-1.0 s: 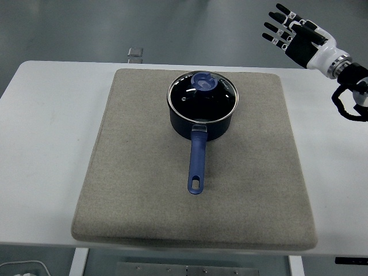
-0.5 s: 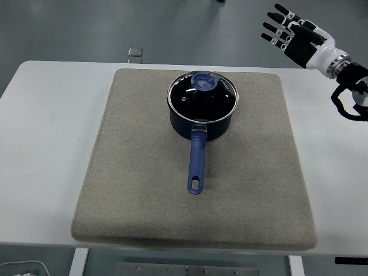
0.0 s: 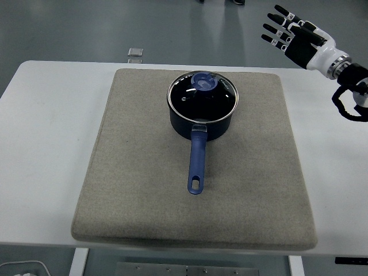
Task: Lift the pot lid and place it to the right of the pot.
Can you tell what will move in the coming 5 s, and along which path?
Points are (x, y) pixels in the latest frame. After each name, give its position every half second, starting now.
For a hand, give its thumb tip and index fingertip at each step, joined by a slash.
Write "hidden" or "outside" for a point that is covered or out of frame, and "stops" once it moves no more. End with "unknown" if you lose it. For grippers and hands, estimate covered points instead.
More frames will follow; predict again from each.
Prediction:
glass lid with blue knob: (202, 97) (202, 97) (202, 97) (202, 97) (202, 97) (202, 97) (202, 97) (203, 97) (205, 98) (204, 97) (223, 74)
black and white robot hand: (291, 28)/(275, 6) (286, 33)/(271, 10) (240, 27)/(241, 1) (221, 63)/(213, 27) (220, 82)/(199, 47) (220, 88)/(186, 62) (218, 94)/(184, 71) (217, 96)/(188, 75) (217, 95)/(193, 76) (216, 93)/(191, 74) (233, 70)/(212, 55)

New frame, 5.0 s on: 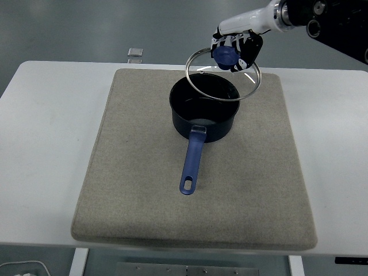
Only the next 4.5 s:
glass lid with blue knob: (223, 74) (266, 81) (284, 98) (281, 113) (272, 117) (268, 119) stops
black and white robot hand: (233, 70)/(212, 55) (276, 78)/(257, 62) (293, 95)/(276, 80) (289, 112)/(273, 97) (280, 115)/(264, 99) (280, 117)/(259, 95) (262, 103)/(244, 75) (251, 61)/(245, 30) (277, 40)/(263, 12) (288, 39)/(271, 14)

